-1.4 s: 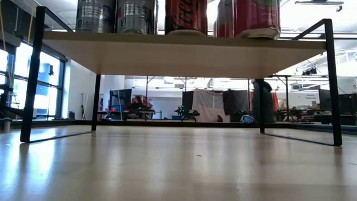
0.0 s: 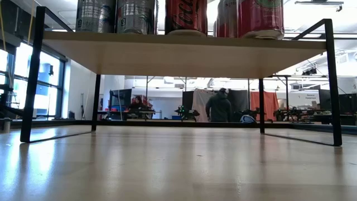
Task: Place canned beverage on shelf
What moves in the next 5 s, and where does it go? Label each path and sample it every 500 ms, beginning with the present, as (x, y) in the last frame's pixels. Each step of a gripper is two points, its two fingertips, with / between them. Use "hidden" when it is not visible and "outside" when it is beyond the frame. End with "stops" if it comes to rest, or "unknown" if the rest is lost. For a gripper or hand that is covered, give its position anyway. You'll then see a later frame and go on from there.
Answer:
pink sparkling water can: (260, 16) (256, 16) (253, 16) stops

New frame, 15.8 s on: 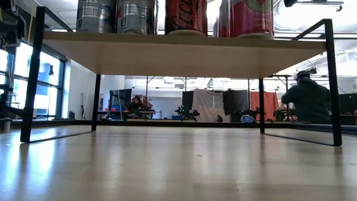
left gripper: outside outside outside (86, 17)/(103, 12) (82, 31)/(98, 27) (80, 43)/(97, 39) (86, 45)/(102, 41) (89, 47)/(105, 42) (91, 54)/(106, 50) stops
right gripper: outside outside (245, 3)/(259, 17) (243, 16)/(255, 28) (244, 31)/(255, 41) (252, 45)/(263, 55) (262, 50)/(273, 60) (262, 46)/(272, 55) (266, 52)/(275, 59) stops

